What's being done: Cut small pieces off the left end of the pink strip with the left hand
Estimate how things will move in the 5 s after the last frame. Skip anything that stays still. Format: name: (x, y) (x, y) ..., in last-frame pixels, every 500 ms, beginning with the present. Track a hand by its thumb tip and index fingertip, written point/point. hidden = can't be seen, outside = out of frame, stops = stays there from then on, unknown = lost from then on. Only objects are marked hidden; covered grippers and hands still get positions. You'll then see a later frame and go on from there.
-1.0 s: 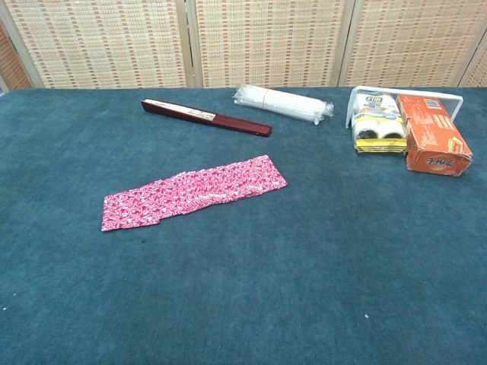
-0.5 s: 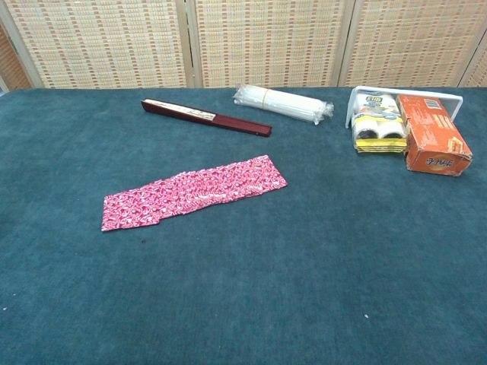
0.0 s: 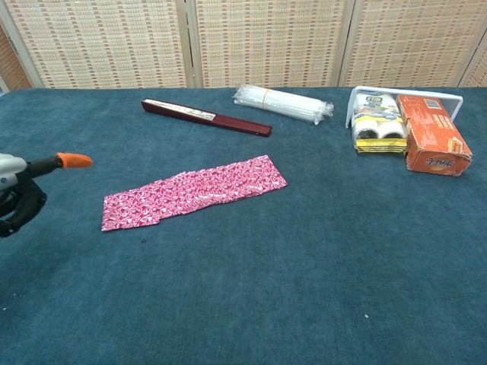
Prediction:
pink patterned card: (119, 211) (119, 211) (115, 211) (90, 211) (67, 213) (63, 213) hidden (63, 213) stops
pink patterned card: (140, 208) (140, 208) (140, 208) (140, 208) (140, 208) (140, 208) (141, 208) (132, 201) (123, 191) (115, 170) (110, 164)
left robot hand: (11, 231)/(92, 162) (63, 257)/(135, 199) (65, 260)/(130, 213) (39, 256)/(103, 217) (7, 243)/(61, 208) (49, 235)/(111, 188) (77, 246)/(137, 210) (75, 241)/(130, 210) (72, 228)/(123, 199) (71, 203)/(115, 178) (61, 179)/(103, 141)

